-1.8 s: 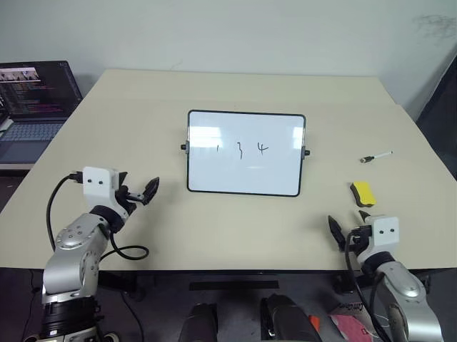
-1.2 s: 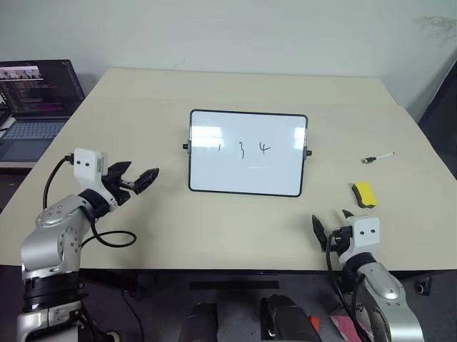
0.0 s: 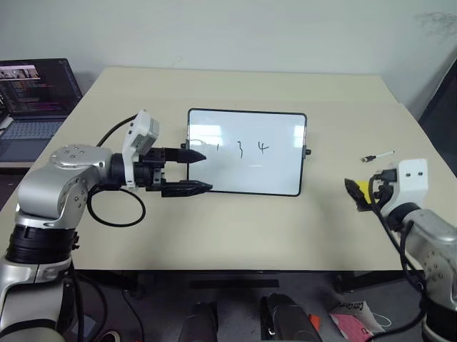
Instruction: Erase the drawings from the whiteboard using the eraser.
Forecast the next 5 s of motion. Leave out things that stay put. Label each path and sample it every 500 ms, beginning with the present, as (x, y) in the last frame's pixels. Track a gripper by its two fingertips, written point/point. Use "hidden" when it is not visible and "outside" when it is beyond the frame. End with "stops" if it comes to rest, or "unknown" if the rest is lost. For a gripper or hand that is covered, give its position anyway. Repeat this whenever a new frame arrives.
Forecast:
yellow and black eraser: (363, 194) (363, 193) (365, 191) (364, 192) (363, 192) (360, 189) (356, 185) (352, 180) (303, 164) (249, 141) (212, 133)
left gripper: (206, 157)/(213, 187) (217, 156)/(223, 185) (221, 156)/(226, 185) (223, 156)/(228, 186) (224, 157)/(228, 187) (218, 157)/(225, 185) (208, 157)/(218, 183) (198, 157)/(211, 181) (184, 155)/(200, 177) (173, 160)/(190, 180) (168, 162)/(184, 182)
right gripper: (345, 179)/(377, 175) (345, 183)/(376, 179) (351, 180)/(378, 178) (351, 182)/(377, 181) (349, 186)/(373, 185) (347, 184)/(370, 182) (343, 179)/(365, 177) (340, 175)/(360, 173) (292, 163)/(309, 157) (241, 143)/(255, 135) (206, 137)/(218, 127)

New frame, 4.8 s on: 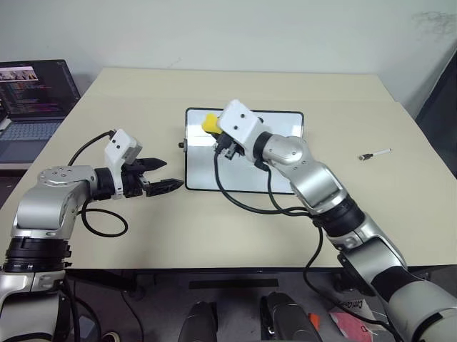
yellow and black eraser: (216, 128) (213, 148) (214, 175) (223, 133) (214, 163) (253, 161) (288, 176) (274, 169) (257, 162) (241, 156) (241, 157)
left gripper: (167, 163)/(184, 182) (169, 161)/(186, 181) (171, 160)/(188, 180) (163, 172)/(180, 192) (165, 172)/(181, 191) (172, 155)/(189, 174) (177, 155)/(194, 173) (179, 158)/(195, 178) (180, 162)/(195, 183) (181, 167)/(195, 188) (181, 167)/(195, 188)
right gripper: (210, 132)/(222, 122) (207, 152)/(219, 143) (207, 177)/(220, 169) (215, 136)/(228, 128) (206, 165)/(220, 157) (240, 163)/(255, 151) (275, 175)/(292, 167) (263, 169)/(279, 160) (248, 164)/(263, 155) (233, 159)/(247, 150) (234, 160)/(247, 151)

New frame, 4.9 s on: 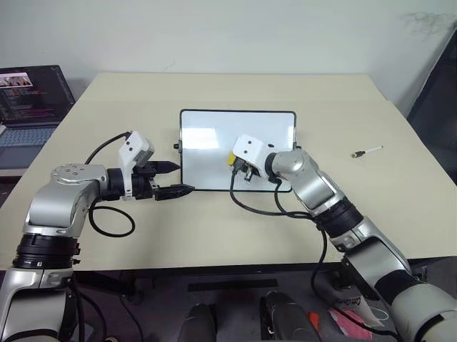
yellow and black eraser: (241, 162) (243, 138) (239, 146) (261, 156) (284, 167) (277, 146) (268, 141) (268, 143) (259, 158) (256, 139) (251, 166)
left gripper: (181, 167)/(195, 188) (181, 168)/(195, 190) (181, 168)/(195, 190) (187, 167)/(201, 188) (193, 167)/(208, 187) (196, 160)/(209, 182) (196, 159)/(209, 182) (193, 160)/(206, 183) (190, 162)/(203, 185) stops
right gripper: (233, 165)/(247, 156) (236, 140)/(249, 131) (230, 151)/(243, 138) (250, 159)/(265, 147) (271, 167)/(288, 157) (267, 148)/(283, 139) (261, 144)/(276, 134) (261, 147)/(276, 137) (253, 162)/(267, 152) (249, 143)/(263, 133) (245, 169)/(259, 160)

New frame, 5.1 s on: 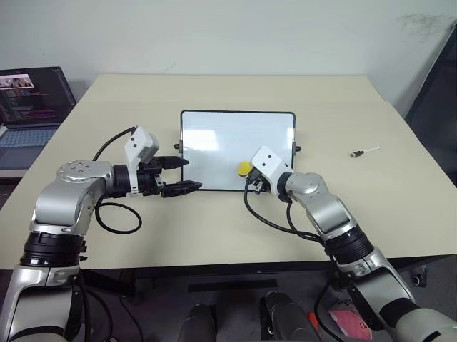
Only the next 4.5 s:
yellow and black eraser: (251, 173) (243, 144) (231, 143) (239, 142) (301, 163) (335, 184) (339, 185) (343, 185) stops
left gripper: (189, 162)/(203, 185) (189, 162)/(203, 185) (189, 162)/(203, 185) (192, 162)/(205, 186) (213, 176)/(221, 204) (229, 183)/(232, 215) (231, 186)/(233, 218) (230, 189)/(232, 220) (201, 187)/(213, 209) (139, 192)/(169, 195)
right gripper: (244, 177)/(258, 167) (236, 147)/(250, 138) (224, 147)/(238, 138) (230, 146)/(243, 134) (289, 163)/(306, 155) (324, 181)/(342, 176) (328, 180)/(347, 177) (333, 178)/(352, 176) (325, 183)/(356, 182) (316, 204)/(349, 202)

